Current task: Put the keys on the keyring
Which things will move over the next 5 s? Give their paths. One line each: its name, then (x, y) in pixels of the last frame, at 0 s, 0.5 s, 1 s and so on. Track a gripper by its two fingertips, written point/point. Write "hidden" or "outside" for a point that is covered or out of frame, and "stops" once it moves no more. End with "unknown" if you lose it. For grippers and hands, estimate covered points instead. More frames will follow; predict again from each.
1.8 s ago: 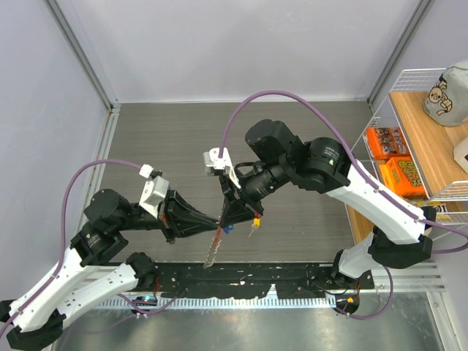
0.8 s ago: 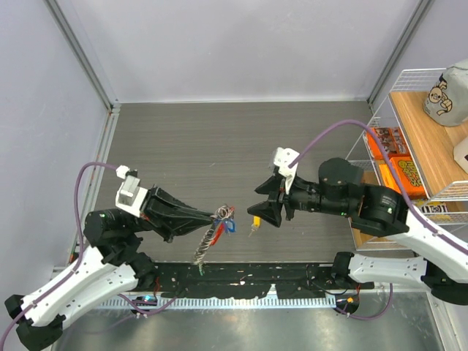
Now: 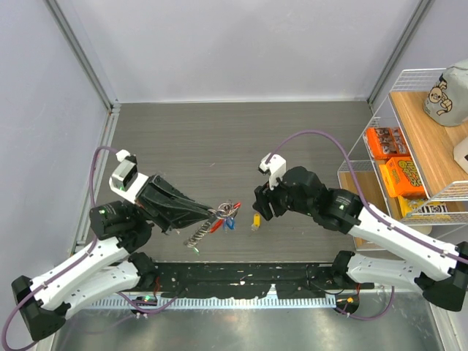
large metal keyring with tagged keys: (211, 224) (218, 221) (226, 222) (224, 224) (224, 224) (222, 224) (219, 224) (217, 223) (211, 228) stops
key with yellow tag: (255, 222) (255, 222) (255, 222) (255, 222) (255, 223) (254, 224) (252, 225) (251, 222) hidden (256, 204) (256, 213)
robot's left gripper: (210, 210)/(210, 210) (219, 204)/(219, 204) (226, 204)/(226, 204) (224, 206)/(224, 206) (225, 206)/(225, 206) (225, 206)/(225, 206) (223, 207)/(223, 207) (217, 205)/(217, 205) (210, 210)/(210, 210) (212, 210)/(212, 210) (215, 209)/(215, 209)
robot's right gripper: (255, 206)/(267, 195) (254, 213)/(267, 205) (256, 222)/(266, 216) (257, 228)/(265, 223) (258, 229)/(262, 226) (259, 226)/(259, 225) (253, 220)/(253, 219) (259, 216)/(259, 216) (259, 217)/(259, 216) (253, 213)/(253, 212) (254, 213)/(255, 213)

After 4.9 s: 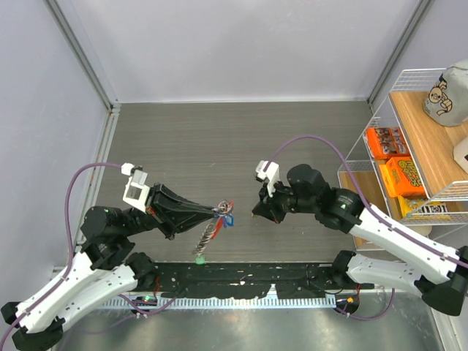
large metal keyring with tagged keys: (211, 228) (216, 223) (221, 219) (219, 226) (218, 233) (217, 235) (218, 234) (218, 234) (217, 234) (212, 225) (206, 217)
key with yellow tag: (256, 212) (253, 224) (249, 235) (235, 225) (230, 228) (226, 229) (225, 228) (225, 228) (226, 230) (220, 222) (217, 209)
robot's left gripper: (214, 210)/(214, 210) (218, 206)/(218, 206) (221, 204)/(221, 204) (220, 209)/(220, 209) (216, 216)/(216, 216) (216, 218)/(216, 218) (217, 217)/(217, 217) (217, 216)/(217, 216) (219, 215)/(219, 215) (215, 205)/(215, 205) (218, 195)/(218, 195)
robot's right gripper: (254, 211)/(254, 211) (260, 227)/(260, 226) (251, 231)/(251, 230) (237, 220)/(237, 219) (230, 218)/(230, 217) (228, 220)/(228, 220) (226, 221)/(226, 221) (227, 222)/(227, 221) (228, 218)/(228, 218) (221, 209)/(221, 209) (220, 199)/(220, 198)

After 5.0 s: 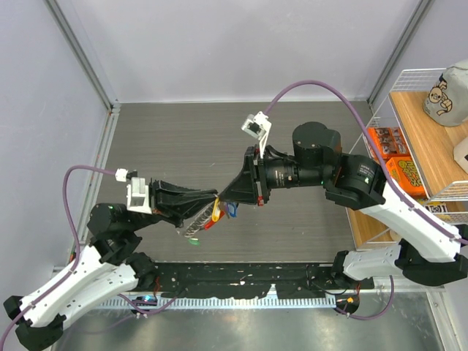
large metal keyring with tagged keys: (205, 216) (205, 213) (207, 208) (209, 207) (212, 206) (213, 203) (214, 203) (218, 205) (221, 209) (215, 210) (205, 194)
key with yellow tag: (216, 208) (215, 206) (214, 207) (212, 208) (211, 207) (210, 205) (208, 204) (210, 203) (223, 215) (245, 235) (248, 233)
robot's left gripper: (218, 194)/(218, 194) (219, 192)/(219, 192) (219, 190)/(220, 192) (220, 191)/(220, 191) (220, 191)/(220, 191) (219, 186)/(219, 186) (214, 186)/(214, 186) (219, 189)/(219, 189) (221, 195)/(221, 195) (217, 191)/(217, 191) (203, 175)/(203, 175)
robot's right gripper: (220, 198)/(220, 198) (220, 196)/(220, 195) (219, 196)/(220, 195) (217, 198)/(218, 197) (217, 196)/(217, 196) (205, 189)/(206, 189) (199, 188)/(200, 187) (205, 192)/(212, 186) (205, 182)/(212, 173) (243, 205)/(249, 194) (257, 217)/(267, 204)

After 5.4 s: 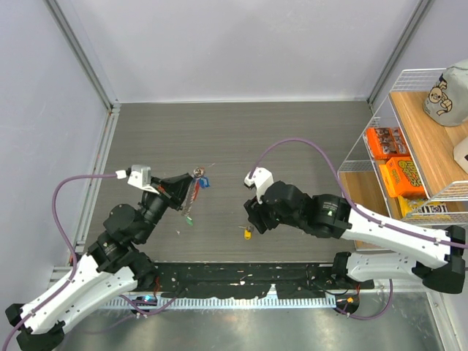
large metal keyring with tagged keys: (192, 192) (189, 195) (187, 197) (187, 197) (185, 196) (185, 196) (188, 197) (192, 197) (196, 198) (199, 200) (202, 204)
key with yellow tag: (248, 233) (248, 233) (248, 233) (247, 233) (247, 233) (247, 231) (243, 229) (238, 227) (232, 225) (217, 215) (208, 212)
robot's left gripper: (190, 174)/(190, 174) (186, 178)/(186, 178) (184, 179)/(184, 179) (183, 179)/(183, 179) (182, 178)/(182, 178) (181, 178)/(181, 178) (182, 178)/(182, 178) (186, 180)/(186, 180) (194, 180)/(194, 180) (199, 181)/(199, 181) (203, 186)/(203, 186)
robot's right gripper: (250, 220)/(262, 208) (248, 222)/(259, 212) (253, 234)/(262, 227) (249, 230)/(256, 222) (247, 229)/(253, 222) (250, 226)/(251, 226) (250, 222)/(251, 222) (247, 219)/(247, 218) (237, 215)/(237, 215) (218, 208)/(219, 207) (210, 202)/(210, 202)

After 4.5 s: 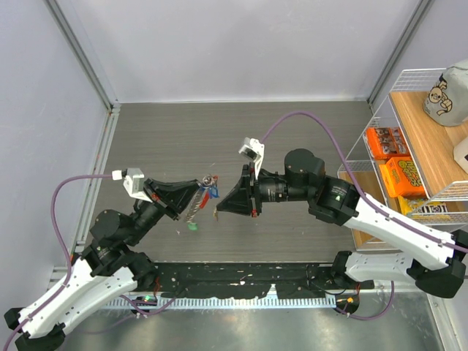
large metal keyring with tagged keys: (200, 200) (203, 204) (201, 207) (199, 210) (198, 211) (202, 211) (200, 211) (200, 210) (201, 208) (203, 207) (206, 205)
key with yellow tag: (216, 214) (208, 211) (208, 210) (208, 209) (207, 209) (206, 207) (209, 211) (208, 208) (202, 202) (200, 199) (204, 198)
robot's left gripper: (199, 181)/(199, 181) (203, 186)/(203, 186) (203, 189)/(203, 189) (204, 192)/(204, 192) (204, 193)/(204, 193) (205, 193)/(205, 193) (205, 193)/(205, 193) (204, 190)/(204, 190) (206, 188)/(206, 188) (202, 185)/(204, 189) (196, 181)/(202, 193)
robot's right gripper: (218, 207)/(218, 207) (210, 202)/(210, 202) (211, 200)/(211, 199) (211, 199)/(211, 199) (211, 199)/(211, 199) (210, 199)/(210, 199) (209, 199)/(209, 199) (208, 197)/(208, 197) (204, 193)/(204, 193) (201, 188)/(202, 188) (205, 187)/(205, 186)

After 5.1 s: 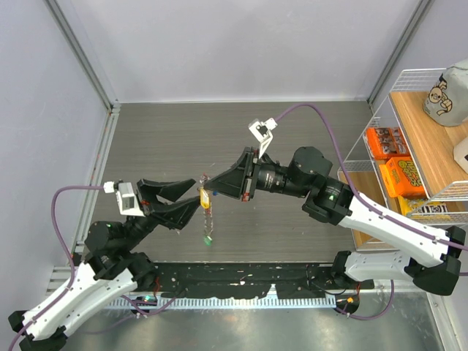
large metal keyring with tagged keys: (207, 205) (207, 210) (208, 217) (202, 227) (198, 227) (199, 228) (199, 228) (200, 227) stops
key with yellow tag: (205, 197) (203, 204) (210, 212) (209, 217) stops
robot's left gripper: (194, 180)/(202, 195) (189, 188)/(196, 207) (191, 190)/(197, 209) (195, 194)/(199, 214) (200, 206)/(200, 215) (200, 207)/(200, 215) (202, 208)/(202, 213) (201, 208)/(202, 214) (199, 210)/(199, 215) (200, 212)/(200, 214) (201, 210)/(201, 210)
robot's right gripper: (205, 185)/(205, 185) (206, 190)/(206, 190) (208, 196)/(208, 196) (205, 203)/(205, 202) stops

